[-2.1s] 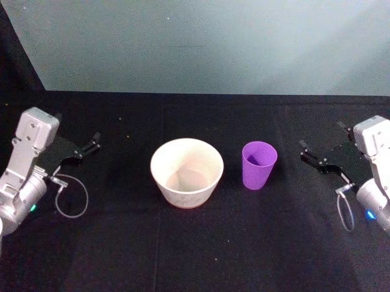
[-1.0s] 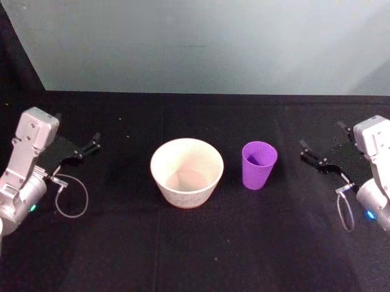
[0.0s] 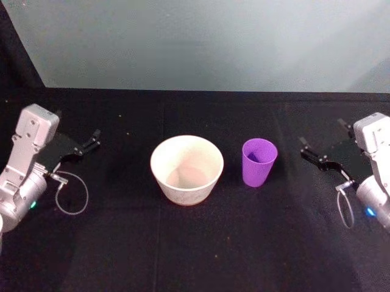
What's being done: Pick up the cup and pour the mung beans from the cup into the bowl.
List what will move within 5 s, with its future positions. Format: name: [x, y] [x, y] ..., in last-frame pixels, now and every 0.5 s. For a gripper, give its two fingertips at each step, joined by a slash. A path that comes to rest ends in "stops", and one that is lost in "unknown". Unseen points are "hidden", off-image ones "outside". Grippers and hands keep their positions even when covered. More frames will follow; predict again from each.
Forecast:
purple plastic cup: [258, 164] [258, 164] [258, 164] [258, 164] [259, 163] [259, 162] [259, 161] [259, 160] [260, 159] [272, 135] [290, 96]
robot's right gripper: [303, 142]/[338, 123] [303, 142]/[338, 123] [318, 160]/[353, 140] [286, 189]/[312, 165] [258, 182]/[283, 159] [246, 171]/[272, 150] [246, 165]/[273, 146] [242, 159]/[269, 140] [244, 157]/[267, 141] [246, 152]/[266, 137] [270, 104]/[294, 88]

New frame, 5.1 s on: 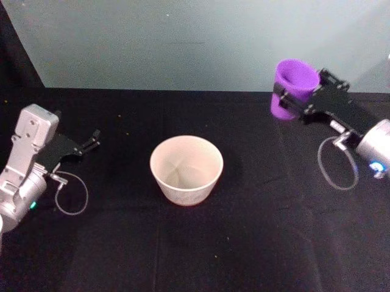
purple plastic cup: [293, 88] [302, 74] [303, 74] [303, 75] [303, 75] [303, 75] [303, 75] [304, 74] stops
robot's right gripper: [276, 92]/[301, 75] [286, 73]/[313, 55] stops

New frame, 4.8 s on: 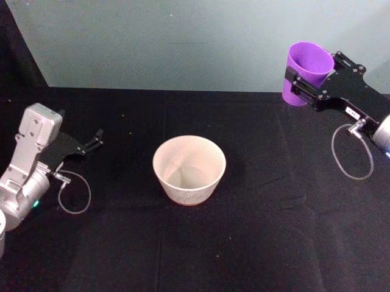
purple plastic cup: [307, 72] [307, 75] [307, 75] [306, 75] [303, 75] [303, 74] [303, 72] [303, 72] [295, 67] [270, 73] [237, 89]
robot's right gripper: [287, 72]/[314, 53] [287, 72]/[314, 53] [287, 72]/[314, 53] [287, 72]/[314, 53] [287, 72]/[314, 53] [287, 72]/[314, 53] [287, 72]/[314, 53] [287, 72]/[314, 53] [285, 71]/[312, 52] [254, 63]/[278, 44] [220, 95]/[239, 70]

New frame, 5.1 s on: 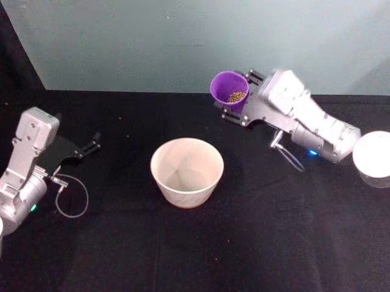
purple plastic cup: [231, 92] [226, 102] [222, 113] [218, 114] [218, 117] [218, 119] [219, 119] [219, 119] [222, 113] [241, 100] [250, 119]
green mung beans: [237, 99] [231, 107] [225, 116] [216, 121] [208, 136] [200, 151] [194, 167] [188, 179] stops
robot's right gripper: [219, 101]/[236, 74] [214, 120]/[222, 91] [213, 127]/[214, 98] [208, 131]/[205, 106] [209, 135]/[202, 113] [208, 139]/[199, 119] [210, 138]/[198, 121] [211, 134]/[196, 122] [210, 131]/[195, 120] [228, 106]/[234, 80] [241, 113]/[261, 88]

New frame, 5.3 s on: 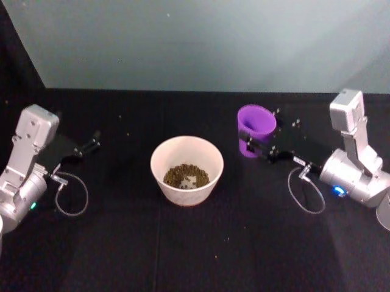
purple plastic cup: [255, 130] [255, 145] [252, 156] [252, 158] stops
robot's right gripper: [242, 131]/[260, 110] [244, 147]/[260, 128] [240, 159]/[255, 139] [241, 159]/[256, 140] [239, 162]/[259, 137] [244, 144]/[267, 118] [295, 100]/[332, 87] [310, 100]/[349, 91] stops

